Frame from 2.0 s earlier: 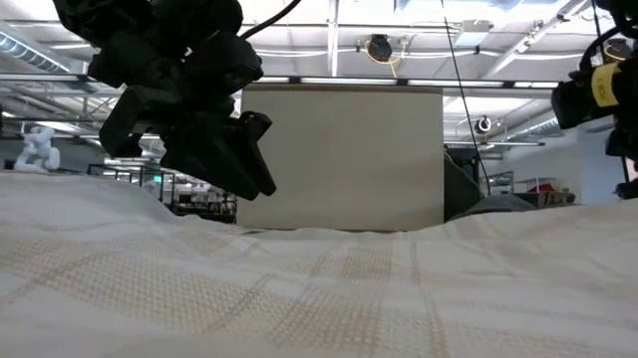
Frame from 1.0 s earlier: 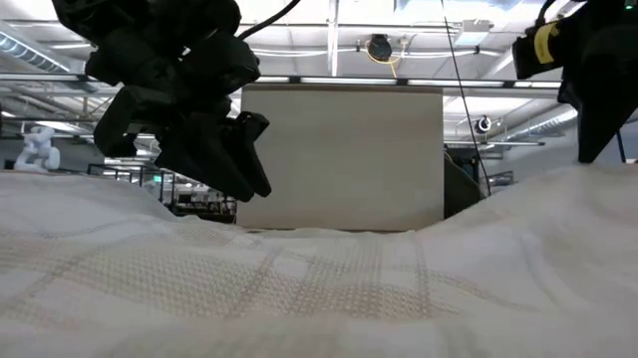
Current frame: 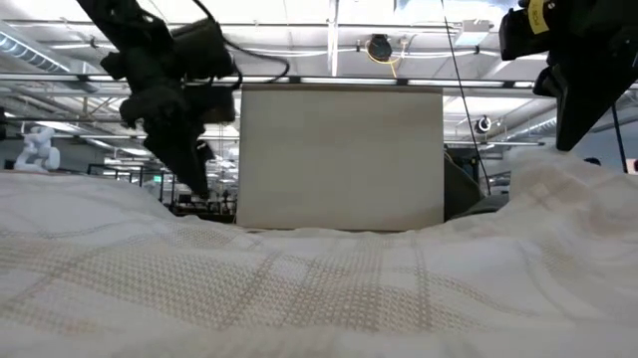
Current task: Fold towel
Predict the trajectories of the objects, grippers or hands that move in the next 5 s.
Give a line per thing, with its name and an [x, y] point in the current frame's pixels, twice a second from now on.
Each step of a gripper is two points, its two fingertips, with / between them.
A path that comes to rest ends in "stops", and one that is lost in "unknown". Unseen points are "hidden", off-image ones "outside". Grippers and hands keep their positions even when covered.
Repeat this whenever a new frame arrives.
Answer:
robot's left gripper: [207, 195]/[199, 190] [178, 216]/[172, 208] [197, 229]/[192, 223] [206, 215]/[205, 215] [176, 197]/[175, 197] [180, 195]/[180, 195] [192, 209]/[192, 209] [192, 207]/[185, 210] [215, 162]/[202, 159] [220, 41]/[162, 3] [264, 65]/[198, 34]
robot's right gripper: [564, 150]/[564, 150] [562, 151]/[562, 151] [560, 151]/[560, 151] [559, 150]/[559, 150] [563, 152]/[563, 152] [583, 157]/[583, 157] [592, 177]/[592, 177] [587, 182]/[583, 177] [585, 168]/[579, 165] [597, 91]/[567, 109] outside/[599, 16]

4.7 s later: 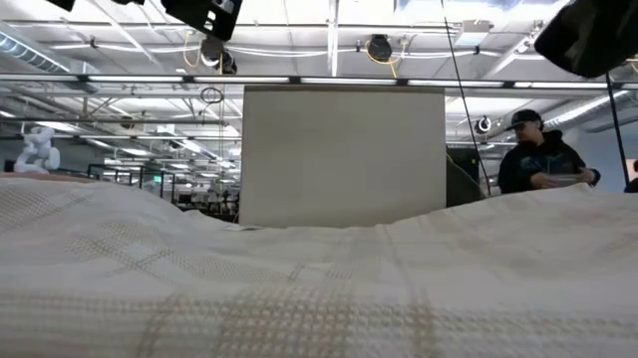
robot's left gripper: outside [245, 181]/[177, 173] [209, 237]/[139, 252] outside [109, 13]/outside [89, 20]/outside [200, 34]/outside outside outside outside outside
robot's right gripper: [631, 41]/[586, 73] outside/[564, 50] [523, 177]/[470, 180] outside/[590, 108] outside outside outside outside outside stops

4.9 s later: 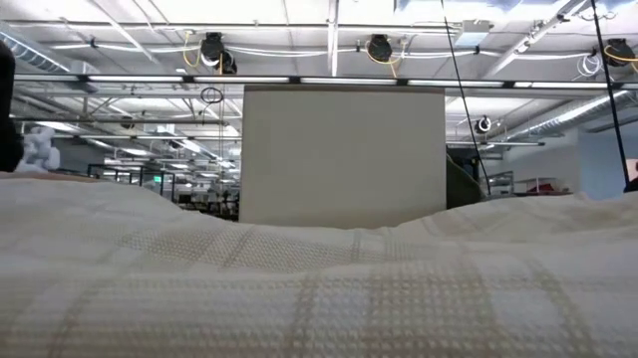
cream plaid towel: [319, 275] [319, 276] [319, 276] [319, 275] [319, 274] [319, 274] [315, 271] [330, 162] [346, 164] [361, 188] [372, 201]
robot's left gripper: outside outside outside outside outside outside outside outside [137, 76]/[137, 76] [189, 115]/[189, 115] [203, 140]/[203, 140]
robot's right gripper: outside outside outside outside outside outside outside outside outside [585, 100]/[585, 100] [526, 116]/[526, 116]

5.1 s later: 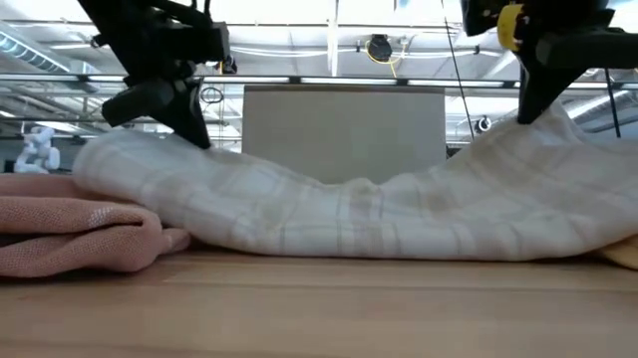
cream plaid towel: [374, 203] [369, 213] [365, 223] [364, 225] [364, 225] [364, 225] [364, 226] [364, 227] [364, 227] [360, 230] [357, 232]
robot's left gripper: [207, 143]/[206, 143] [205, 161]/[201, 170] [219, 156]/[215, 168] [234, 169]/[217, 176] [358, 145]/[357, 148] [402, 193]/[407, 199] [394, 214]/[400, 224] [390, 223]/[395, 232] [386, 231]/[389, 240] [388, 240]/[386, 250] [387, 241]/[386, 251]
robot's right gripper: [525, 119]/[525, 119] [553, 150]/[548, 139] [548, 160]/[543, 149] outside/[618, 165] outside outside outside outside [636, 121]/[617, 121] [545, 246]/[521, 229] [497, 164]/[484, 156]

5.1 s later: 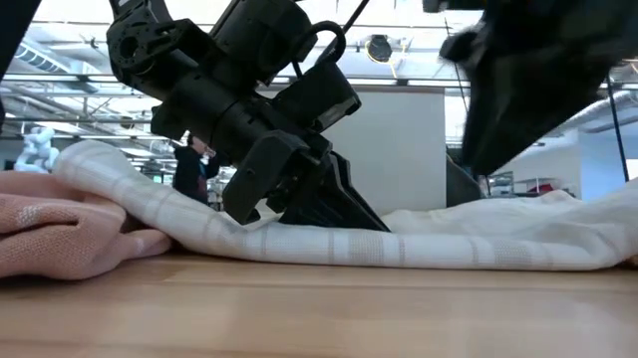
cream plaid towel: [357, 232] [357, 232] [357, 232] [357, 232] [357, 232] [357, 232] [357, 232] [357, 232] [358, 220] [351, 210] [339, 203]
robot's left gripper: [387, 241]/[385, 251] [386, 241]/[385, 252] [386, 241]/[385, 252] [387, 241]/[386, 251] [419, 211]/[420, 221] [422, 200]/[425, 207] [428, 224]/[427, 230] [429, 229]/[429, 236] [424, 233]/[425, 241] stops
robot's right gripper: [476, 175]/[465, 167] [479, 250]/[468, 242] [426, 202]/[420, 196] [426, 225]/[422, 219] [499, 144]/[495, 145] outside outside outside outside [403, 103]/[403, 103] [371, 98]/[360, 102]

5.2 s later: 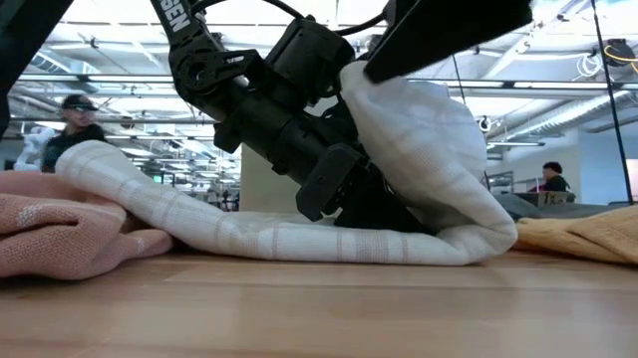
cream plaid towel: [334, 201] [366, 203] [379, 204] [379, 204] [379, 204] [364, 206] [354, 207] [354, 210] [348, 206] [337, 204] [327, 204]
robot's left gripper: [422, 233]/[424, 241] [422, 234]/[424, 241] [421, 234]/[424, 241] [421, 234]/[424, 241] [420, 235]/[423, 242] [419, 238]/[422, 244] [419, 238]/[421, 245] [419, 239]/[421, 245] [416, 229]/[419, 234] [345, 178]/[339, 186] [287, 216]/[275, 227]
robot's right gripper: [374, 75]/[356, 85] [479, 6]/[454, 21] [606, 39]/[567, 59] outside [605, 212]/[606, 181] [547, 169]/[552, 141] [516, 143]/[516, 119] [526, 203]/[511, 178] [501, 139]/[500, 139] [463, 148]/[463, 148] [371, 132]/[370, 131]

